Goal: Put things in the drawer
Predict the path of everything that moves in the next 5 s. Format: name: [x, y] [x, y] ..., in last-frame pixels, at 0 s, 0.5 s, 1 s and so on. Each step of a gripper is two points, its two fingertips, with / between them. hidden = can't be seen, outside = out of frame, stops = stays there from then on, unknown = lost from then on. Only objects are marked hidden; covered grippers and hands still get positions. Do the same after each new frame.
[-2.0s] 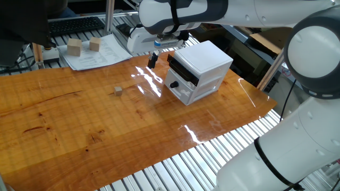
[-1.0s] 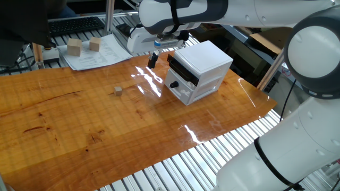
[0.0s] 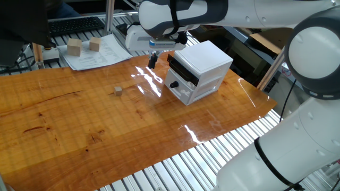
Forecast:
gripper: [151, 68]/[151, 68] [151, 67]/[151, 67] [147, 64]/[147, 64] [152, 63]/[152, 63] [154, 63]/[154, 63] [154, 63]/[154, 63] [154, 64]/[154, 64] [154, 64]/[154, 64] [157, 66]/[157, 66] [161, 67]/[161, 67] [164, 67]/[164, 67]

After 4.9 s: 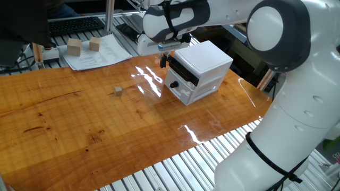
gripper: [163, 67]/[163, 67] [164, 67]/[164, 67] [164, 67]/[164, 67] [164, 67]/[164, 67] [164, 67]/[164, 67] [169, 65]/[169, 65] [176, 67]/[176, 67] [179, 68]/[179, 68] stops

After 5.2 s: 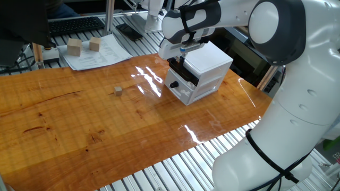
gripper: [180, 68]/[180, 68] [180, 68]/[180, 68] [180, 68]/[180, 68] [180, 68]/[180, 68] [186, 66]/[170, 71] [184, 66]/[168, 70] [182, 70]/[165, 74] [182, 70]/[166, 74] stops

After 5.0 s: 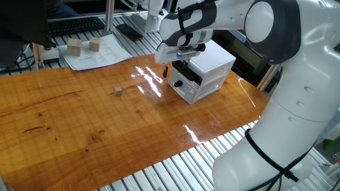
white plastic drawer cabinet: [202, 71] [202, 71] [202, 72] [202, 72] [201, 73] [199, 77] stops
white drawer with black bar handle: [201, 65] [198, 67] [195, 68] [194, 68] [194, 69] [191, 74] [189, 76] [188, 76] [188, 76] [191, 75] [193, 74]
gripper: [182, 73]/[166, 77] [182, 73]/[166, 77] [182, 73]/[166, 77] [182, 73]/[166, 77] [174, 75]/[173, 75] [171, 79]/[170, 79] [167, 83]/[167, 83] stops

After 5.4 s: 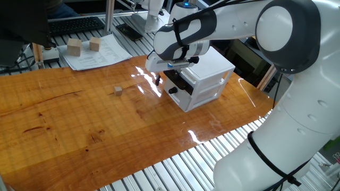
gripper: [165, 82]/[165, 82] [165, 82]/[165, 82] [175, 80]/[157, 83] [178, 69]/[159, 72] [177, 71]/[158, 73] [174, 72]/[156, 75] [174, 75]/[155, 77] stops

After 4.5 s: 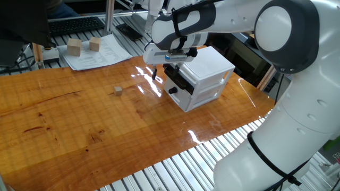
white drawer with black bar handle: [195, 73] [195, 73] [195, 73] [195, 73] [195, 73] [195, 73] [195, 73] [191, 75] [188, 77] stops
gripper: [173, 77]/[155, 79] [172, 77]/[155, 79] [172, 78]/[155, 79] [173, 77]/[155, 79] [173, 77]/[155, 79] [173, 77]/[155, 79] [173, 78]/[155, 80] [169, 80]/[151, 82] [165, 82]/[146, 85] [164, 81]/[145, 84] [163, 79]/[144, 81]

